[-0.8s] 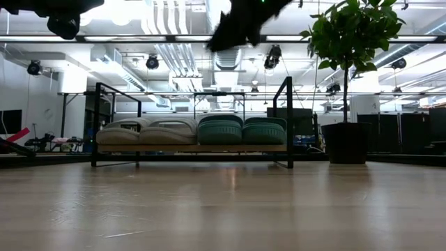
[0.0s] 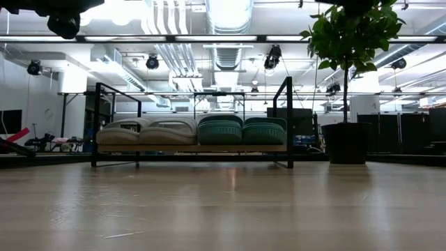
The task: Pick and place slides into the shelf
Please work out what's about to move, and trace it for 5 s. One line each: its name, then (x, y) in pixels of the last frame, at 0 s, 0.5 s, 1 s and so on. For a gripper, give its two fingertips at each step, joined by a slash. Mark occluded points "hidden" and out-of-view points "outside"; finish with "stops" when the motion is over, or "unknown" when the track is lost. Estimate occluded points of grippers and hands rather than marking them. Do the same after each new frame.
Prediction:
robot's left gripper: (102, 0)/outside (101, 0)/outside (104, 4)/(103, 2) (106, 5)/(106, 4) (107, 3)/(106, 2) (106, 1)/(105, 0) outside outside (119, 31)/(118, 30) (113, 46)/(112, 46) (97, 63)/(97, 63)
robot's right gripper: outside (303, 30)/(303, 30) (340, 26)/(340, 26) outside (386, 12)/(386, 12) (360, 50)/(360, 50) (357, 51)/(357, 51) (354, 53)/(354, 53) (354, 53)/(354, 53) (354, 54)/(354, 54) (350, 58)/(350, 58)

